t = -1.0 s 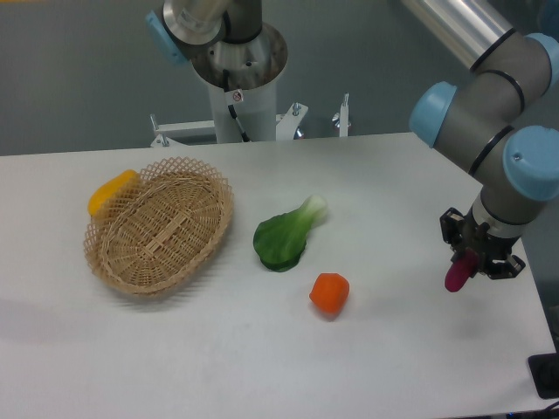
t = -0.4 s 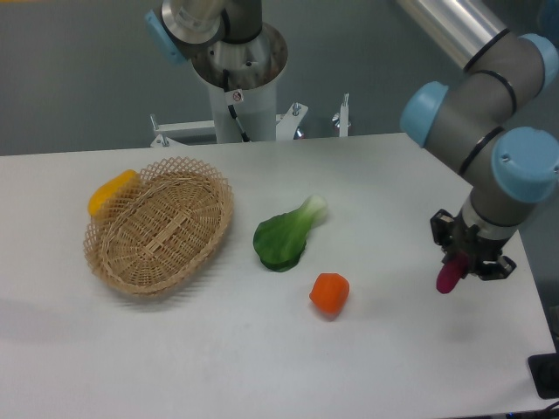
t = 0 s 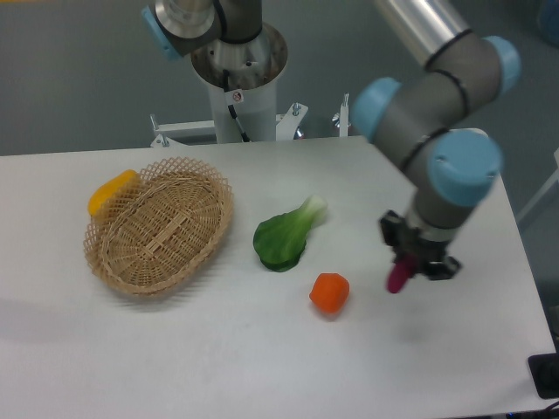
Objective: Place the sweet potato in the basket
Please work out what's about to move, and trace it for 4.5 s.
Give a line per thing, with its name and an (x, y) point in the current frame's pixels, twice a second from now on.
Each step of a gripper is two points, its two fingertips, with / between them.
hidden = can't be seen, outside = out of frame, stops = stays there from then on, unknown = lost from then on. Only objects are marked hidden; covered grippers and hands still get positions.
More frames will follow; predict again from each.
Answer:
purple sweet potato: (404, 271) (248, 254) (168, 230) (146, 233) (140, 232) (130, 225) stops
gripper: (407, 267)/(405, 265) (249, 252)/(247, 250) (165, 228)/(164, 226) (142, 235)/(140, 231) (148, 245)/(138, 227) (177, 260)/(152, 225) (280, 304)/(245, 269) (290, 305)/(255, 270) (300, 322)/(263, 284) (422, 309)/(380, 271)

